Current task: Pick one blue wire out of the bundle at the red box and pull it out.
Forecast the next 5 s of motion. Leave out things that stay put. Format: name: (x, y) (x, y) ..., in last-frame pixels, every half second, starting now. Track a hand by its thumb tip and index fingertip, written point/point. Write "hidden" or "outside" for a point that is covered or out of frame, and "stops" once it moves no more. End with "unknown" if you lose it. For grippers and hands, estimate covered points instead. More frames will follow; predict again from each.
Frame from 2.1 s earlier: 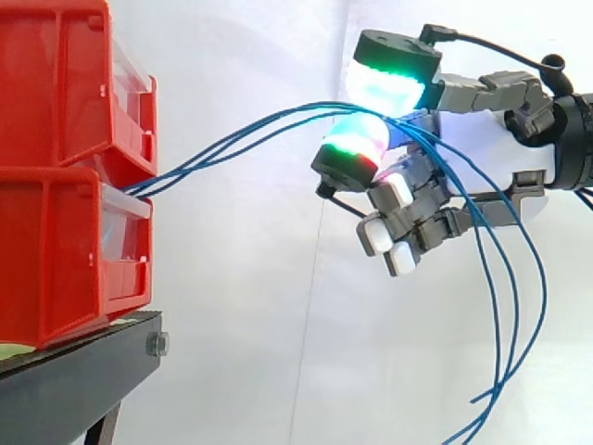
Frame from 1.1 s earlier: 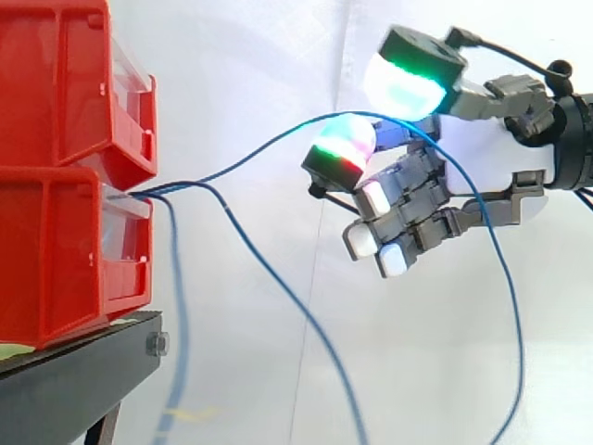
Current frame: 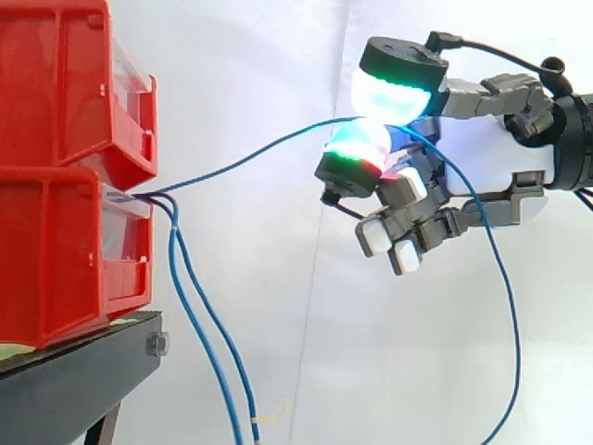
blue wire: (436, 151) (430, 170) (422, 181) (430, 173) (433, 170) (425, 179) (419, 190) (429, 188) (444, 151) (433, 146) (441, 119)
blue wire: (188, 311) (198, 311) (202, 311) (200, 311) (202, 311) (199, 311) (197, 311) (199, 311) (197, 311) (197, 311) (190, 311)
robot hand with glowing fingertips: (384, 115)/(367, 126) (385, 135)/(367, 146) (382, 153)/(364, 159) (386, 146)/(367, 151) (387, 143)/(368, 148) (389, 158)/(369, 161) (389, 172)/(370, 172) (393, 159)/(371, 161) (397, 112)/(374, 122) (400, 107)/(376, 115) (405, 81)/(382, 91)

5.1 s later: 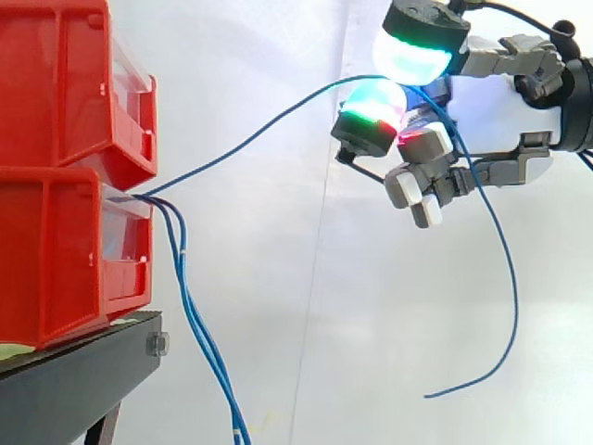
blue wire: (443, 114) (452, 107) (461, 101) (463, 102) (458, 103) (456, 97) (458, 92) (458, 94) stops
blue wire with yellow tag: (196, 310) (196, 310) (196, 310) (195, 310) (195, 310) (190, 310) (184, 310) stops
blue wire: (188, 311) (188, 311) (187, 311) (187, 311) (186, 311) (182, 311) (175, 311) stops
robot hand with glowing fingertips: (406, 76)/(384, 86) (404, 71)/(385, 84) (401, 65)/(387, 82) (400, 67)/(389, 82) (402, 71)/(391, 83) (405, 66)/(394, 78) stops

